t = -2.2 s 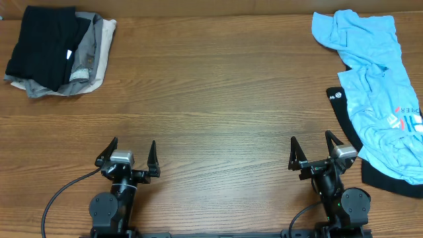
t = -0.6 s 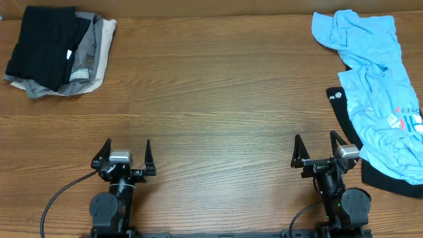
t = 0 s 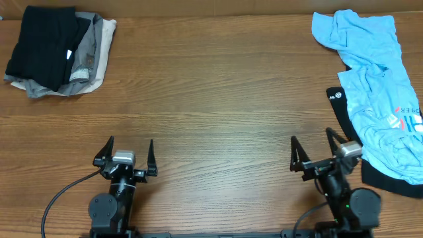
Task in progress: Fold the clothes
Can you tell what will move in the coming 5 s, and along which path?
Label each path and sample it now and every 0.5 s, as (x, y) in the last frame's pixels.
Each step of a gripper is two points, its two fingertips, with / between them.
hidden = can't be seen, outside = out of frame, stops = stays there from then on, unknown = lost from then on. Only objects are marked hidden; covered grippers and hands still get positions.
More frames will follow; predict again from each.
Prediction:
light blue printed T-shirt: (379, 95) (379, 95) (379, 95) (379, 95) (379, 95) (379, 95) (376, 92) (361, 90) (329, 96) (293, 111) (258, 125)
black garment with white logo: (381, 128) (381, 128) (381, 128) (381, 128) (381, 128) (381, 128) (381, 128) (381, 128) (381, 125) (378, 122) (376, 118)
robot's left gripper: (113, 137)/(150, 140) (110, 112)/(148, 117) (132, 79)/(164, 82) (157, 79)/(184, 84) (171, 78)/(199, 88) (175, 77)/(192, 83) (180, 66)/(185, 68) (162, 59)/(176, 63) (133, 55)/(151, 59) (127, 55)/(147, 58) (127, 58)/(149, 61)
robot's right gripper: (294, 136)/(327, 128) (301, 97)/(337, 95) (296, 73)/(328, 80) (375, 98)/(394, 124) (379, 125)/(394, 149) (384, 142)/(384, 142) (370, 109)/(370, 109) (299, 102)/(299, 102) (227, 120)/(227, 120) (165, 183)/(167, 181) (181, 144)/(201, 138)

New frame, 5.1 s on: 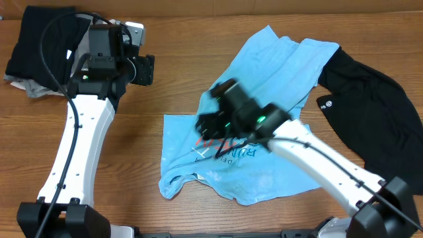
light blue printed T-shirt: (251, 128) (251, 128) (251, 128) (251, 128) (251, 128) (251, 128) (243, 125) (222, 119) (213, 116) (211, 115) (210, 114)
robot's left gripper: (127, 59)/(150, 62) (167, 66)/(187, 73) (189, 56)/(210, 66) (198, 64)/(219, 76) (213, 68)/(230, 80) (227, 78)/(229, 79) (198, 74)/(198, 74) (126, 81)/(133, 82) (112, 69)/(141, 69) (112, 28)/(148, 29) (110, 22)/(147, 23)
robot's right gripper: (195, 130)/(217, 127) (248, 98)/(276, 108) (264, 97)/(292, 107) (271, 99)/(300, 109) (271, 99)/(301, 109) (272, 101)/(301, 111) (272, 101)/(301, 110) (272, 97)/(302, 107) (270, 109)/(300, 118) (259, 117)/(290, 126) (235, 157)/(264, 155)

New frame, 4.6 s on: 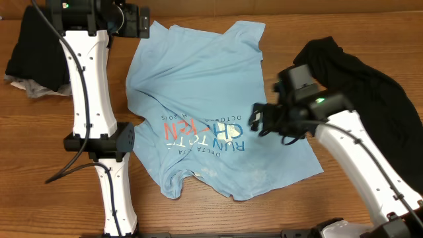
light blue printed T-shirt: (211, 115) (210, 114) (210, 114) (209, 112) (213, 108) (234, 101) (256, 93) (278, 85) stops
robot's left gripper: (110, 25)/(147, 26) (110, 22)/(148, 23) (111, 22)/(148, 23) (113, 22)/(150, 23) (122, 21)/(158, 23) (136, 35)/(168, 37) (146, 44)/(175, 47) (151, 54)/(176, 57) (143, 60)/(165, 56) (149, 63)/(163, 60) (150, 62)/(162, 62)
robot's right gripper: (250, 123)/(281, 128) (239, 160)/(266, 160) (258, 160)/(274, 164) (271, 151)/(271, 151) (303, 120)/(303, 120) (347, 63)/(347, 63) (392, 56)/(392, 56) (382, 48)/(403, 72) (345, 56)/(364, 79) (329, 60)/(348, 78) (318, 72)/(337, 88)

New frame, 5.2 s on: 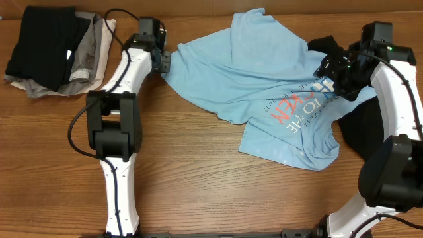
light blue printed T-shirt: (278, 85) (278, 85) (276, 85) (274, 85) (274, 85) (270, 84) (248, 82) (244, 83) stops
robot's left gripper: (156, 64)/(164, 65) (164, 69)/(164, 69) (147, 76)/(147, 76) (141, 81)/(155, 81) (149, 78)/(151, 78) (143, 76)/(144, 76) (114, 34)/(114, 34) stops
robot's right gripper: (314, 75)/(334, 90) (315, 79)/(334, 93) (315, 78)/(334, 92) (315, 78)/(334, 92) (315, 78)/(334, 92) (306, 85)/(325, 98) (260, 109)/(284, 116) (221, 164)/(245, 159) (226, 163)/(248, 158) (227, 164)/(249, 159) (225, 156)/(246, 151)

